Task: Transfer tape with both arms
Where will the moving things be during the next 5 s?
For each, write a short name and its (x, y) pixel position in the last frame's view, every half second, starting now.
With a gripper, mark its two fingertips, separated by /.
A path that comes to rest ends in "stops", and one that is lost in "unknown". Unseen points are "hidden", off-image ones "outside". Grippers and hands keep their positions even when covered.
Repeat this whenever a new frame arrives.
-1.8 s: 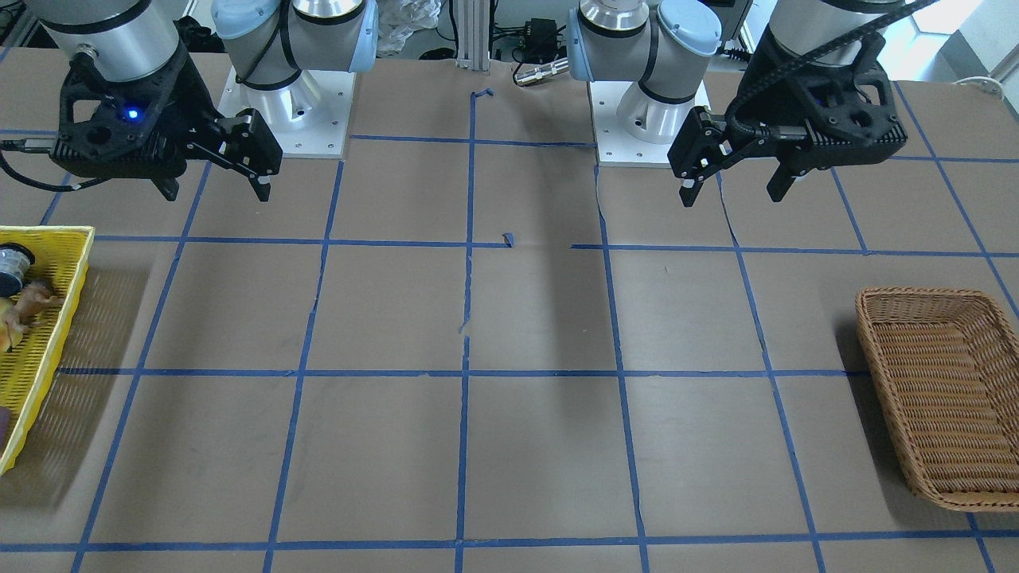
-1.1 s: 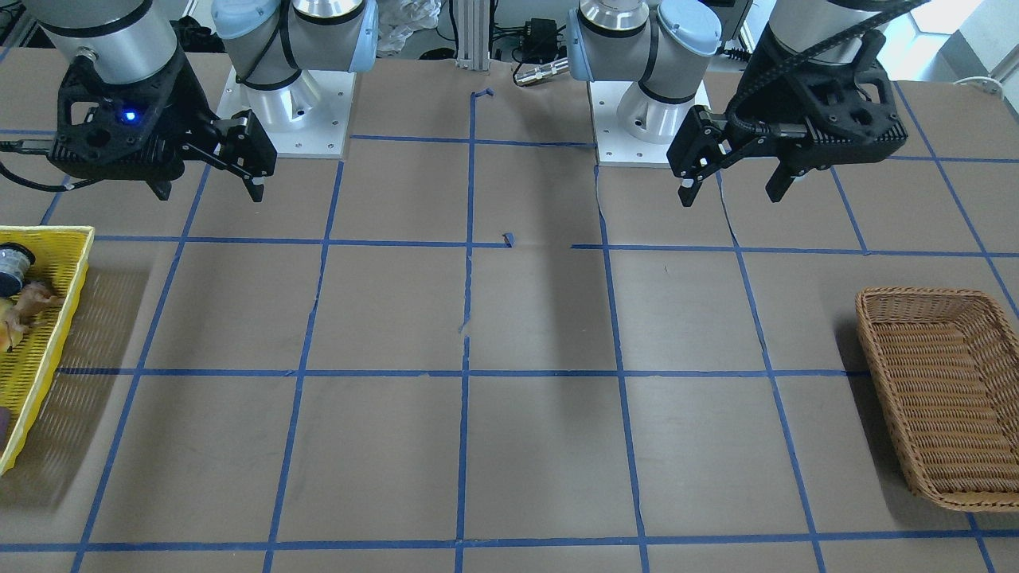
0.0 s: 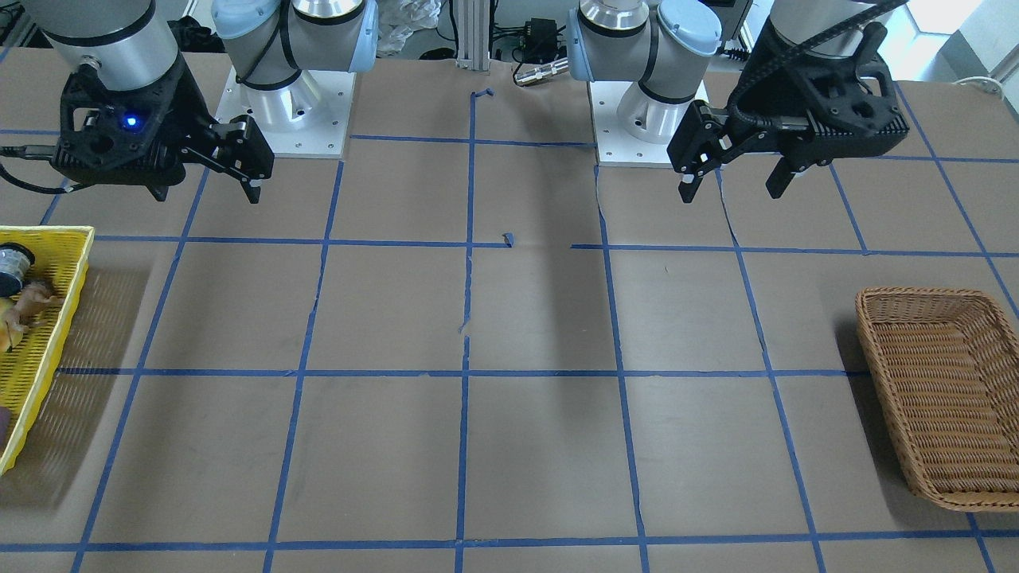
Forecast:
robot's right gripper: (253, 197)/(167, 194) (247, 198)/(161, 194) (215, 209)/(126, 208) (50, 228)/outside outside outside outside outside outside outside (221, 387)/(202, 388)

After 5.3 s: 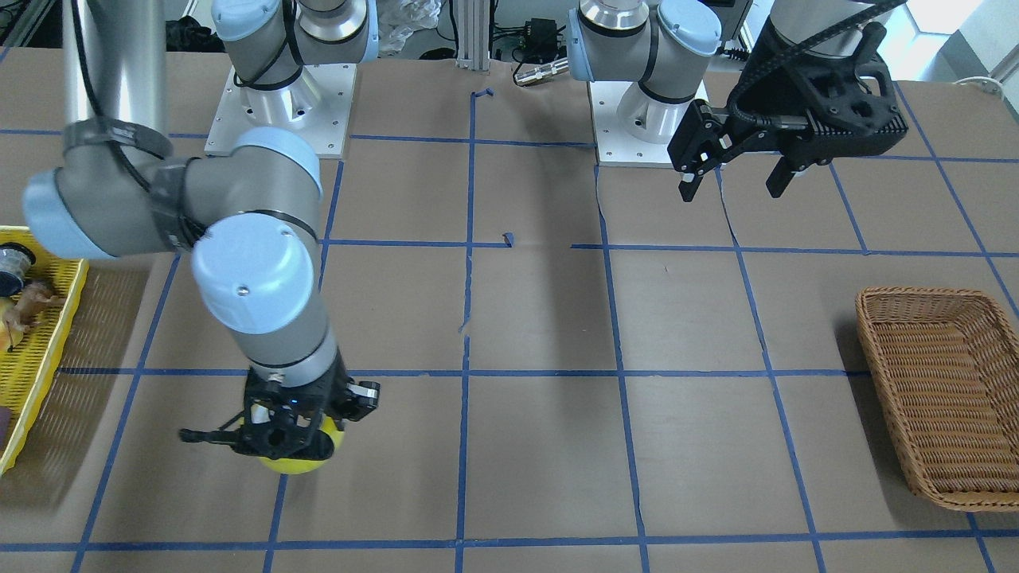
yellow tape roll: (299, 436) (380, 445) (439, 451) (456, 452) (459, 451) (460, 450) (460, 450) (460, 450) (500, 447) (579, 439) (658, 431)
robot's left gripper: (767, 193)/(687, 197) (767, 192)/(688, 196) (768, 195)/(688, 200) (772, 203)/(694, 208) (766, 238)/(692, 244) (705, 296)/(632, 297) (600, 385)/(533, 390) (548, 430)/(487, 433) (519, 440)/(476, 441) (514, 449)/(499, 450) (640, 442)/(625, 443)
robot's right gripper: (333, 421)/(316, 420) (444, 448)/(429, 445) (481, 458)/(466, 454) (496, 460)/(482, 455) (506, 453)/(466, 443) (414, 394)/(337, 387) (270, 259)/(182, 257) (276, 223)/(190, 222) stops

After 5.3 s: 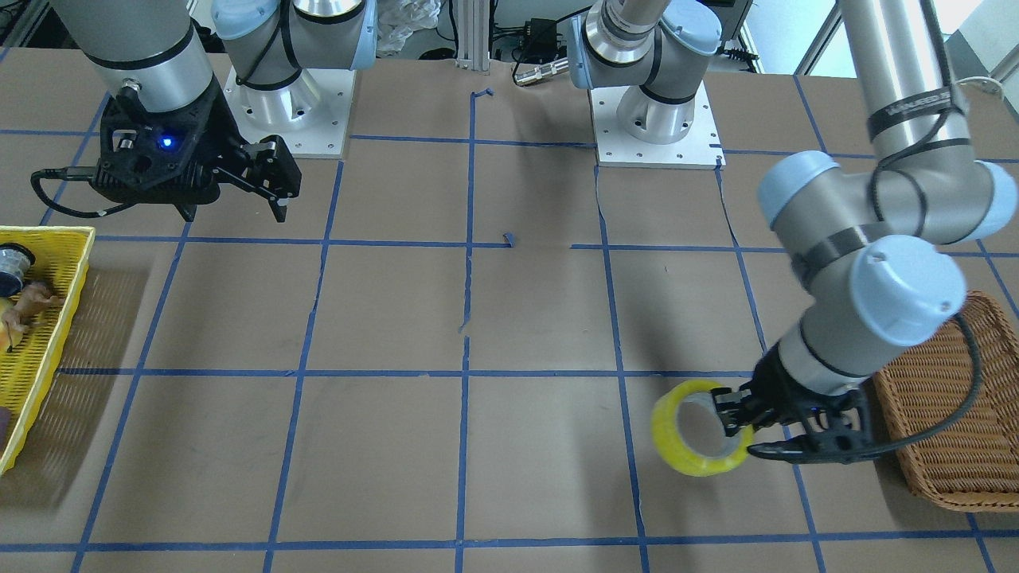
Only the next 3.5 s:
yellow tape roll: (702, 427) (818, 401) (933, 376) (950, 383) (939, 398) stops
robot's left gripper: (741, 428)/(726, 429) (919, 394)/(903, 393) (998, 373)/(983, 370) (989, 401)/(974, 399) (1008, 406)/(953, 395) (889, 404)/(819, 393) (750, 279)/(671, 278) (743, 192)/(664, 193)

